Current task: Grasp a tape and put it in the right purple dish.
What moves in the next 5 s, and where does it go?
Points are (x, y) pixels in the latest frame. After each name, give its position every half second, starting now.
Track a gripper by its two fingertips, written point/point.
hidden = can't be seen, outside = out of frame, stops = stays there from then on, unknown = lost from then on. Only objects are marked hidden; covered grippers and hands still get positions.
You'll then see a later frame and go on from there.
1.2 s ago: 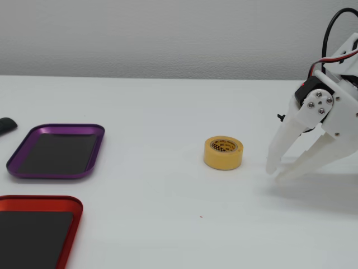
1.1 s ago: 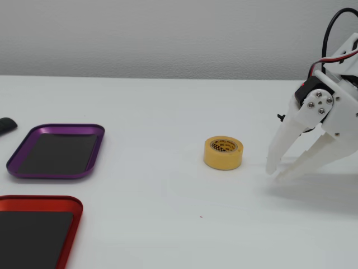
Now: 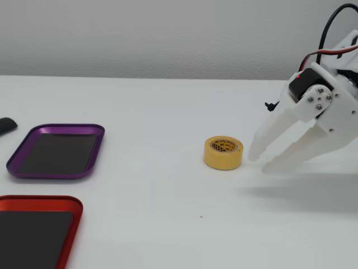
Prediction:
yellow tape roll: (223, 153) (223, 153) (224, 154) (226, 156) (226, 150) (204, 100) (128, 52) (74, 94) (56, 128) (44, 151) (42, 156)
white robot gripper: (251, 160)/(263, 171) (242, 140)/(265, 148) (229, 148)/(259, 153) (229, 158)/(258, 164) (230, 153)/(253, 161) (210, 107)/(218, 117) (134, 63)/(138, 80) (83, 103)/(90, 117) (69, 121)/(86, 134) (73, 111)/(108, 126) outside

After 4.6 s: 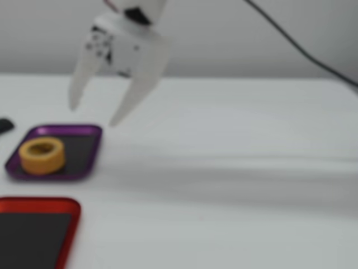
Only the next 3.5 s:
white robot gripper: (73, 109)/(112, 124) outside (235, 95)/(266, 126) (247, 116)/(271, 140) (266, 152)/(279, 165) (281, 180)/(286, 185) stops

